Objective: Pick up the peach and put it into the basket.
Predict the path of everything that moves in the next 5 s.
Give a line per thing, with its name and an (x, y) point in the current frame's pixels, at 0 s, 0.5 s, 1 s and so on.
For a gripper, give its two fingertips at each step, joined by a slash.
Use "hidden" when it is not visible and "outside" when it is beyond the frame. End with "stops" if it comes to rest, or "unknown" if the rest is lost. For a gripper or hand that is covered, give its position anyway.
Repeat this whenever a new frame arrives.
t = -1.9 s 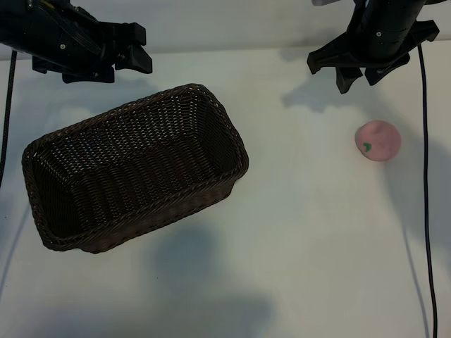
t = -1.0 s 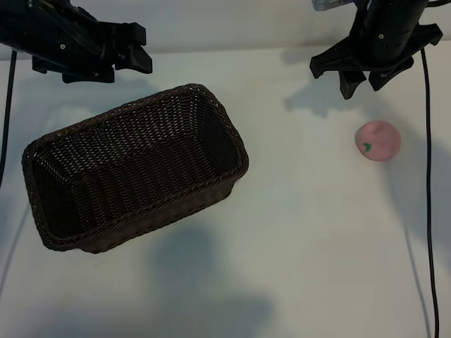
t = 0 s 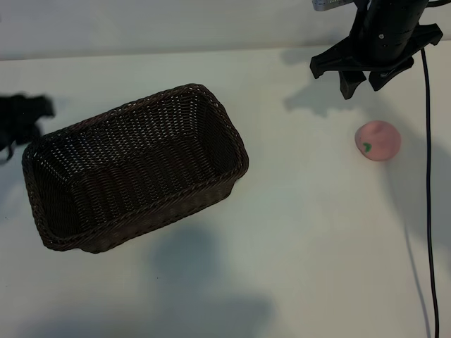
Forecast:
dark brown wicker basket: (135, 168) (135, 168) (135, 168) (143, 167) (160, 166) (175, 165) (182, 156) (197, 126) (228, 141) (231, 134) (232, 134)
robot's left gripper: outside/(37, 137) (6, 191)/(47, 177) (44, 212)/(80, 200) (53, 216)/(86, 206) (70, 208)/(83, 204) (84, 195)/(90, 193) (97, 165)/(103, 164) (115, 136)/(120, 134) (154, 148)/(159, 147) (155, 144)/(160, 143) (140, 145)/(171, 138)

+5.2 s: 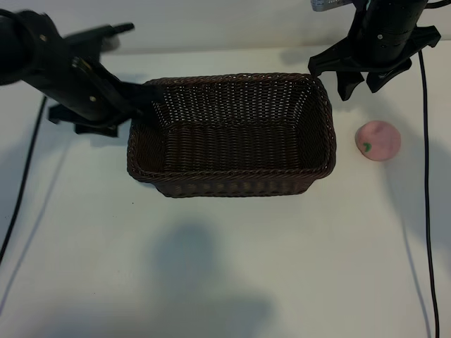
pink peach: (378, 141) (378, 141) (378, 141) (378, 141) (378, 141) (378, 141) (381, 141) (386, 138) (399, 116) (389, 91) (320, 111)
robot's left gripper: (123, 131)/(156, 125) (88, 102)/(125, 97) (85, 105)/(122, 100) (69, 93)/(108, 91) (70, 89)/(108, 86) (77, 108)/(114, 104) stops
robot's right gripper: (343, 95)/(369, 89) (344, 96)/(370, 89) (353, 91)/(381, 82) (373, 90)/(403, 85) (366, 119)/(394, 115) (365, 116)/(393, 113) (363, 131)/(389, 127) (382, 138)/(384, 137) (403, 102)/(405, 101) (401, 72)/(404, 72) (295, 94)/(298, 93)

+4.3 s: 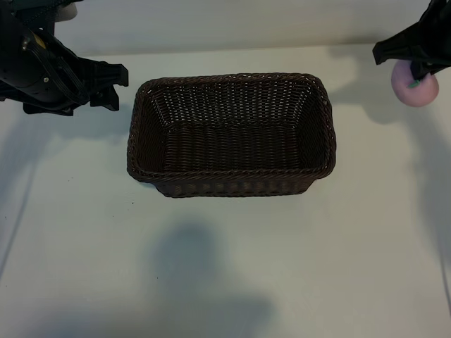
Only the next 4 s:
pink peach: (414, 84) (345, 103) (275, 123) (244, 136) (238, 145) (232, 155) stops
robot's right gripper: (417, 73)/(419, 73) (335, 84)/(338, 83) (251, 111)/(254, 110) (237, 132)/(248, 128) (234, 107)/(264, 94) (319, 84)/(350, 75) (356, 81)/(386, 74) stops

